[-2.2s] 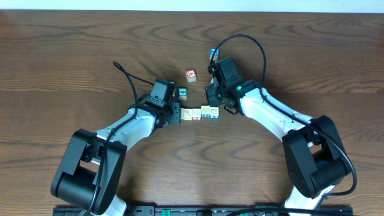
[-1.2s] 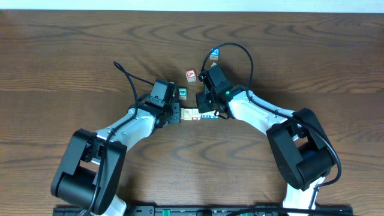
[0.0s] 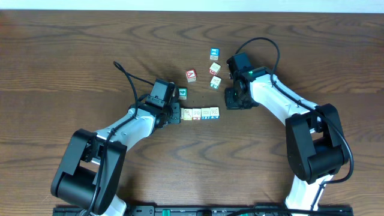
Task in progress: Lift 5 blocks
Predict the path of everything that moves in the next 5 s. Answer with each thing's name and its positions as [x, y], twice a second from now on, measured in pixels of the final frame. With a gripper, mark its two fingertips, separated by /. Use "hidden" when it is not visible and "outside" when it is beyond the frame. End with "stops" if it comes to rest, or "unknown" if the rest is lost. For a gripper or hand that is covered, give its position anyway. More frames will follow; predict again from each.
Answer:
robot's left gripper: [175, 115]/[176, 115] [175, 115]/[176, 115] [175, 115]/[175, 115] [175, 115]/[175, 115] [173, 115]/[174, 115] [164, 109]/[165, 109] [171, 106]/[172, 106] [174, 99]/[175, 99] [177, 103]/[178, 103] [177, 105]/[177, 105] [164, 103]/[165, 103]
robot's right gripper: [236, 104]/[236, 104] [225, 111]/[225, 111] [222, 111]/[222, 111] [219, 112]/[219, 112] [220, 112]/[220, 112] stops

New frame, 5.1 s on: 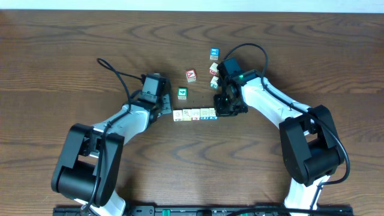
robot's left gripper: [162, 105]/[162, 105] [169, 112]/[170, 112] [175, 117]/[176, 116] [175, 116]/[176, 116] [175, 116]/[176, 116] [175, 117]/[176, 117] [176, 117]/[176, 117] stops

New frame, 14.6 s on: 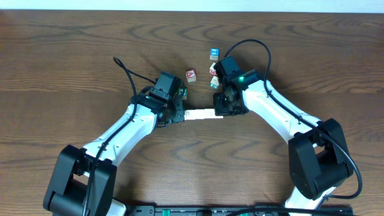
white block with brown markings: [180, 115] [180, 114] [180, 113] [179, 112] [180, 110] [180, 108] [179, 107] stops
white block with yellow side: [190, 115] [190, 113] [190, 112] [190, 111] [190, 109] [190, 107] [190, 107] [190, 106] [190, 105] stops
white block with red side: [200, 114] [200, 112] [199, 111] [199, 109] [200, 107] [200, 106] [200, 106] [200, 106] [200, 104] stops
white block with blue side: [209, 113] [209, 111] [209, 110] [209, 108] [210, 106] [211, 105] [211, 105] [211, 105] [211, 103] stops
white block with blue side: [219, 113] [219, 111] [219, 109] [219, 107] [220, 105] [220, 104] [220, 104] [220, 104] [220, 103] [220, 102] [220, 99]
robot's left gripper: [179, 114]/[180, 114] [179, 114]/[180, 114] [179, 113]/[180, 113] [179, 111]/[179, 111] [179, 109]/[180, 108] [179, 106]/[179, 106] [178, 106]/[179, 105] [178, 105]/[179, 105] stops
robot's right gripper: [222, 111]/[222, 111] [222, 107]/[222, 107] [222, 106]/[222, 106] [222, 105]/[222, 105] [223, 103]/[223, 103] [223, 102]/[223, 102] [223, 102]/[223, 102] [223, 102]/[223, 102] [223, 102]/[223, 102] [223, 99]/[223, 99] [223, 98]/[223, 98]

